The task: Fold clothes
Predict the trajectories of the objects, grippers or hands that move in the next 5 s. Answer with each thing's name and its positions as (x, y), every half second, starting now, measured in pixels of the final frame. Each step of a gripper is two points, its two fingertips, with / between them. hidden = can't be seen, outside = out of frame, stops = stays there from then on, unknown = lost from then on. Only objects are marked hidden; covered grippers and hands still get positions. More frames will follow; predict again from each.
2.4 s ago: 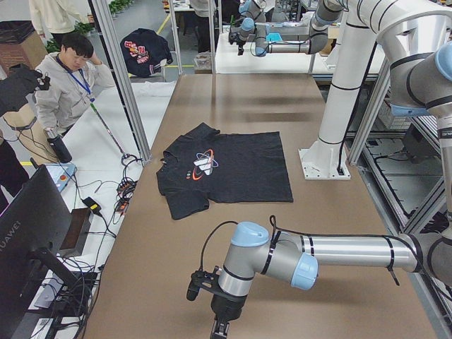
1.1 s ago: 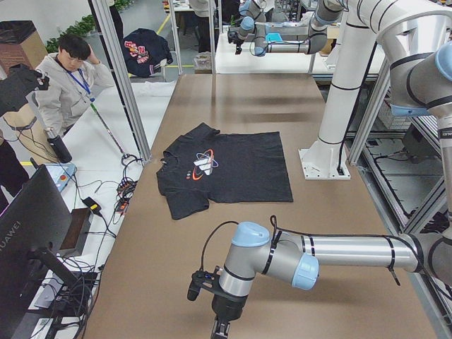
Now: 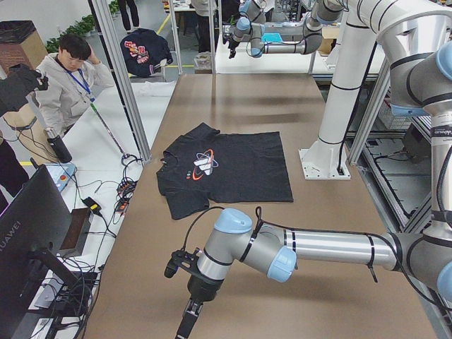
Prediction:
left gripper: (177, 338)/(182, 338) (168, 317)/(172, 318) (159, 288)/(163, 291) (158, 254)/(162, 257) (166, 233)/(169, 235) (169, 221)/(173, 223) (169, 221)/(173, 223) (169, 220)/(173, 222) (168, 221)/(172, 223) (169, 216)/(172, 218) (170, 209)/(173, 210)
right gripper: (229, 58)/(232, 58) (225, 64)/(228, 64) (219, 76)/(222, 76) (212, 93)/(215, 93) (212, 101)/(215, 101) (211, 106)/(215, 106) stops

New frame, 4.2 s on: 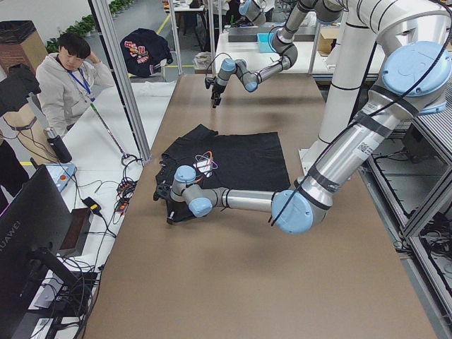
left gripper: (168, 222)/(172, 224) (169, 214)/(173, 216) (170, 206)/(173, 207) (172, 198)/(174, 199) (181, 184)/(184, 185) (189, 172)/(192, 174) (189, 173)/(194, 175) stops
right gripper: (213, 108)/(215, 108) (213, 108)/(216, 108) (213, 109)/(216, 109) (213, 109)/(216, 109) (214, 109)/(216, 109) (213, 110)/(216, 110) (209, 113)/(213, 113) (206, 115)/(209, 116) (202, 118)/(206, 119) (199, 123)/(203, 124) (197, 127)/(200, 128)

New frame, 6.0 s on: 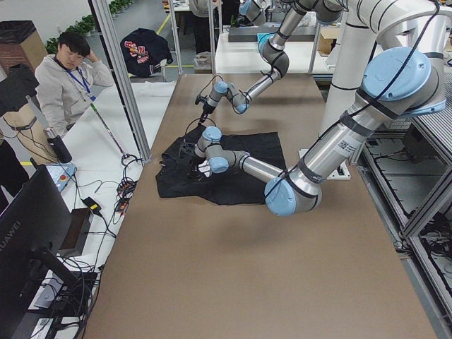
left gripper: (188, 175)/(196, 178) (188, 176)/(195, 179) (187, 177)/(195, 180) (187, 178)/(195, 181) (187, 179)/(195, 181) (197, 181)/(205, 184) (212, 185)/(220, 187) (226, 189)/(234, 190) (249, 194)/(257, 194) (276, 200)/(285, 200) (288, 204)/(296, 204)
right gripper: (198, 126)/(200, 126) (198, 130)/(200, 130) (198, 134)/(200, 135) (198, 137)/(200, 138) (197, 140)/(199, 141) (205, 140)/(207, 141) (216, 139)/(219, 140) (228, 138)/(231, 139) (243, 136)/(247, 137) (260, 133)/(264, 134) (269, 132)/(272, 133)

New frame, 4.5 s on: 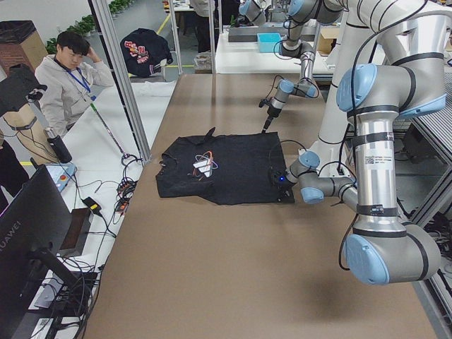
left gripper: (278, 201)/(286, 201) (288, 204)/(297, 205) (291, 204)/(299, 204) (292, 203)/(298, 203) (293, 202)/(296, 203) (293, 201)/(296, 202) (294, 200)/(296, 201) (294, 199)/(297, 200) (283, 186)/(286, 187) (271, 170)/(274, 171) (266, 157)/(269, 158)
right gripper: (261, 133)/(265, 133) (269, 132)/(273, 133) (270, 132)/(274, 133) (270, 132)/(274, 133) (270, 132)/(274, 133) (272, 132)/(275, 133) (273, 132)/(275, 133) (274, 132)/(276, 133) (267, 128)/(269, 129) (259, 124)/(261, 125) (257, 120)/(259, 120)

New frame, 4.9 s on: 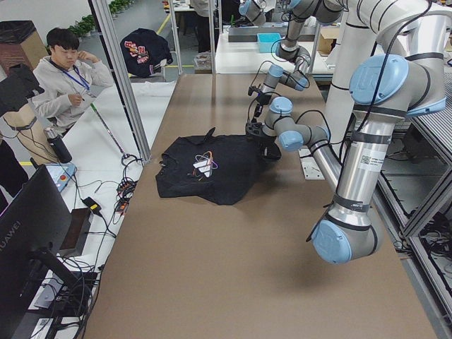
black printed T-shirt: (217, 166) (232, 165) (248, 165) (255, 166) (248, 169) (244, 170) stops
left gripper: (262, 158)/(265, 159) (281, 154)/(284, 154) (301, 149)/(304, 150) (303, 149)/(306, 149) (277, 155)/(279, 156) (256, 163)/(258, 164) (241, 174)/(243, 175) (225, 185)/(228, 186) (222, 190)/(226, 190) (220, 193)/(227, 194) (223, 187)/(230, 189)
right gripper: (253, 121)/(255, 121) (269, 117)/(271, 117) (286, 113)/(288, 113) (288, 111)/(291, 111) (269, 114)/(271, 115) (253, 118)/(255, 119) (241, 123)/(243, 123) (229, 127)/(231, 128) (225, 130)/(228, 130) stops

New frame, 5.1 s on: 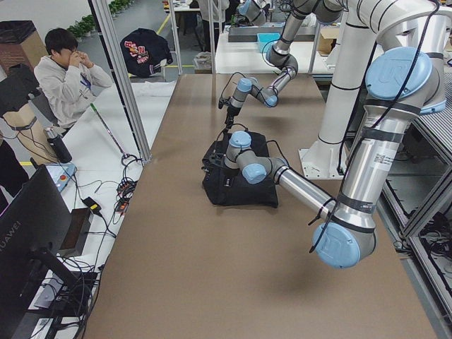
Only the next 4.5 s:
black printed T-shirt: (240, 170) (240, 170) (240, 170) (240, 170) (240, 170) (239, 170) (234, 171) (226, 171) (217, 168) (211, 164)
left gripper: (223, 186)/(231, 187) (238, 193)/(246, 194) (254, 201)/(262, 201) (267, 207)/(275, 208) (270, 208)/(275, 209) (271, 206)/(274, 206) (254, 208)/(257, 209) (228, 207)/(231, 208) (188, 195)/(191, 197) (171, 181)/(174, 182)

